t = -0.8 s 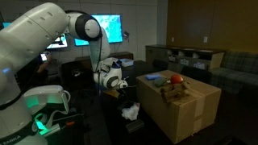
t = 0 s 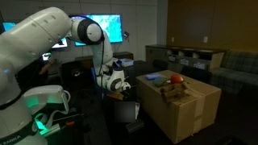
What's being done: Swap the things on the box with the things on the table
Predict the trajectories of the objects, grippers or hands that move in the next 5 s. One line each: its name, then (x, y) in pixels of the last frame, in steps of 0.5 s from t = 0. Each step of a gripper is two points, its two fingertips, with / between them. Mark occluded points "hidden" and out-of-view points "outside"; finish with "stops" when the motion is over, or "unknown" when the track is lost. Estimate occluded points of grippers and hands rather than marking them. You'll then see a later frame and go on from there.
small dark object: (125, 106) (125, 106) (126, 106) (126, 106) (124, 102) (119, 92) (123, 81) (133, 72) (148, 67) (160, 72) (168, 75)
gripper: (125, 106)/(116, 103) (127, 107)/(118, 105) (128, 108)/(121, 106) (127, 107)/(122, 106) (127, 103)/(121, 103) (124, 94)/(119, 93) (127, 84)/(121, 82) (139, 72)/(134, 71) (156, 67)/(151, 66) (168, 72)/(163, 70) (176, 76)/(170, 75)

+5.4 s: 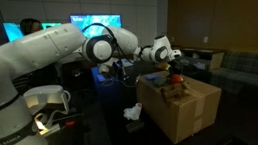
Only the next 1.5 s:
gripper: (179, 77)/(173, 75) (182, 74)/(172, 71) (182, 67)/(173, 66) (180, 59)/(170, 58)

